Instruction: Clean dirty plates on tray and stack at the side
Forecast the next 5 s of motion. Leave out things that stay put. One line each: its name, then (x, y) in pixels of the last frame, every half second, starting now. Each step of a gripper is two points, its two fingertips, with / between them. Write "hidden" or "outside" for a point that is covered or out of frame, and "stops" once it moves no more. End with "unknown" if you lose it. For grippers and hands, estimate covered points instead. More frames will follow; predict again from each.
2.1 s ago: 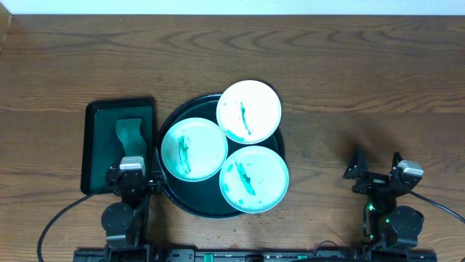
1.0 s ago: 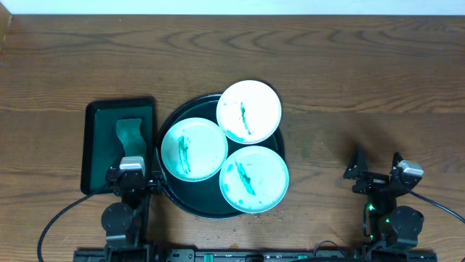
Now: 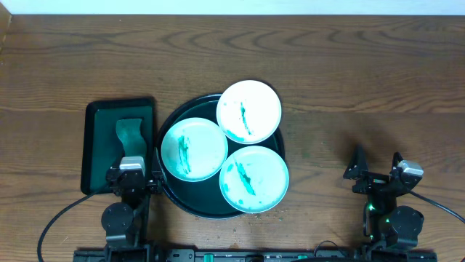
robot's left gripper: (125, 151)/(154, 149) (125, 151)/(154, 149) (125, 151)/(154, 149) (125, 151)/(154, 149) (125, 151)/(154, 149) (125, 151)/(154, 149) (125, 151)/(154, 147) (115, 130)/(146, 124) (115, 127)/(143, 120) (79, 136)/(105, 120) (80, 138)/(106, 121)
robot's right gripper: (358, 146)/(394, 153) (358, 146)/(394, 153) (358, 146)/(394, 153) (358, 146)/(394, 153) (358, 146)/(394, 153) (359, 146)/(395, 153) (350, 139)/(386, 141) (349, 94)/(385, 104) (304, 94)/(324, 98) (218, 126)/(227, 125) (221, 142)/(225, 141)

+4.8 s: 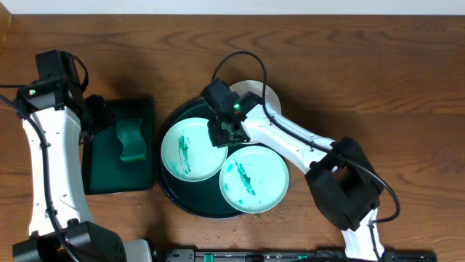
green sponge: (132, 140) (132, 140) (132, 140) (132, 140) (133, 140) (134, 136) (152, 133) (171, 137) (190, 141) (191, 147) (193, 132)
robot's left gripper: (80, 137)/(106, 121) (80, 138)/(106, 121) (84, 141)/(110, 127) (116, 138)/(135, 129) (127, 142)/(138, 137) (132, 138)/(134, 137) (170, 145)/(171, 144) (187, 148)/(188, 147) (184, 138)/(185, 138) (182, 146)/(184, 145) (198, 129)/(200, 128)

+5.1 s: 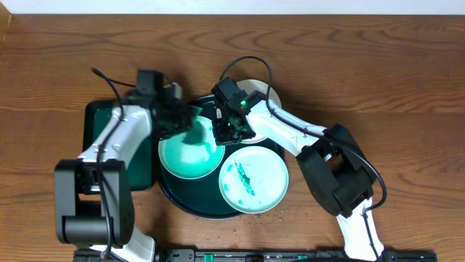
mint green plate: (192, 147) (190, 149) (201, 140) (201, 122) (200, 107) (228, 100) (276, 99) (319, 125) (318, 135) stops
white plate: (248, 111) (245, 108) (245, 108) (245, 108) (245, 108) (245, 108) (245, 108) (245, 108) (245, 108) (245, 108) (227, 113)
green sponge: (193, 128) (132, 122) (126, 124) stops
robot's left gripper: (190, 125)/(192, 125) (126, 117)/(127, 116) (116, 120)/(117, 119) stops
robot's right gripper: (221, 141)/(221, 141) (219, 141)/(219, 141) (223, 130)/(223, 130) (226, 111)/(226, 111) (217, 95)/(217, 95) (223, 111)/(223, 111) (320, 93)/(320, 93) (352, 133)/(352, 133) (334, 117)/(348, 120) (271, 85)/(282, 84) (257, 101)/(257, 101)

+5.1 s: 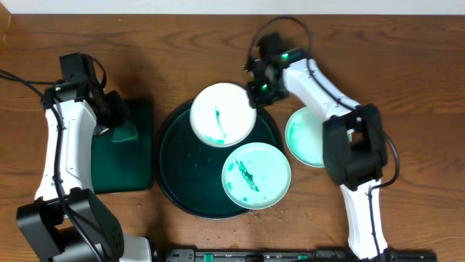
white plate: (223, 114) (200, 134) (196, 138) (196, 138) (196, 138) (195, 137) (195, 137) (202, 129) (212, 117) (216, 99) (213, 100)
green sponge: (124, 125) (148, 125) (176, 131) (191, 138) (174, 134) (194, 143) (185, 118) (151, 108) (134, 110) (127, 111) (127, 111)
robot's left gripper: (116, 121)/(118, 120) (142, 116)/(144, 115) (181, 131)/(182, 131) (210, 138)/(211, 138) (168, 130)/(169, 130) (193, 140)/(195, 140) (178, 113)/(180, 112) (131, 104)/(133, 103) (121, 106)/(122, 105) stops
robot's right gripper: (249, 105)/(249, 105) (225, 127)/(225, 127) (223, 127)/(223, 127) (223, 128)/(223, 128) (223, 127)/(223, 127) (223, 127)/(223, 127) (223, 129)/(223, 129) (225, 129)/(225, 129) (236, 101)/(236, 101) (228, 88)/(228, 88) (228, 87)/(228, 87)

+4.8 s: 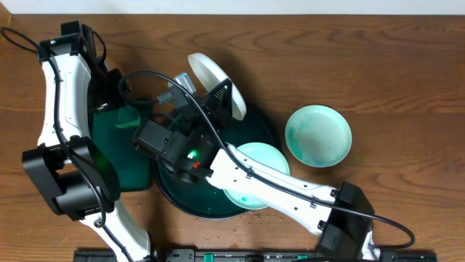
white plate: (217, 86) (207, 122) (267, 86) (304, 115) (322, 134) (318, 135) stops
mint green plate: (255, 175) (255, 175) (255, 175) (255, 175) (255, 175) (255, 175) (248, 176) (226, 153) (214, 141) stops
green sponge: (127, 111) (127, 111) (127, 111) (127, 111) (127, 111) (127, 111) (127, 111) (135, 110) (159, 117) (187, 131) (209, 144)
robot's left gripper: (121, 106)/(122, 105) (121, 106)/(122, 105) (121, 106)/(122, 106) (121, 107)/(122, 106) (121, 107)/(122, 106) (121, 106)/(122, 106) (121, 107)/(122, 106) (126, 106)/(127, 105) (152, 108)/(154, 107) (195, 133)/(196, 132) (220, 145)/(221, 144)
robot's right gripper: (229, 82)/(229, 82) (226, 100)/(226, 100) (309, 77)/(309, 77) (362, 112)/(362, 112) (344, 131)/(356, 135) (279, 151)/(294, 150) (278, 168)/(280, 168) (252, 132)/(252, 132) (243, 138)/(243, 138) stops

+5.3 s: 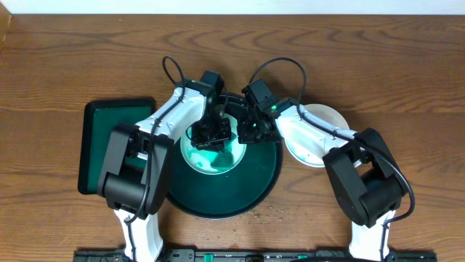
mint green plate: (214, 143) (212, 142) (212, 141) (212, 142) (213, 142) (226, 139) (287, 119) (337, 102) (340, 101) (325, 110) (311, 118)
green sponge: (220, 152) (219, 148) (210, 142) (176, 130) (142, 117) (113, 108) (110, 112) (107, 114) stops
robot's left gripper: (219, 150)/(220, 150) (192, 141)/(194, 140) (220, 134)/(222, 134) (180, 133)/(181, 132) (161, 119)/(163, 118) (100, 103)/(102, 102) (96, 106)/(98, 104) stops
robot's right gripper: (242, 138)/(242, 138) (242, 138)/(242, 138) (242, 138)/(242, 138) (242, 138)/(242, 138) (241, 139)/(241, 139) (254, 123)/(254, 123) (345, 115)/(345, 115) (362, 107)/(362, 107) (361, 98)/(361, 98) (308, 100)/(308, 100) (337, 113)/(337, 113)

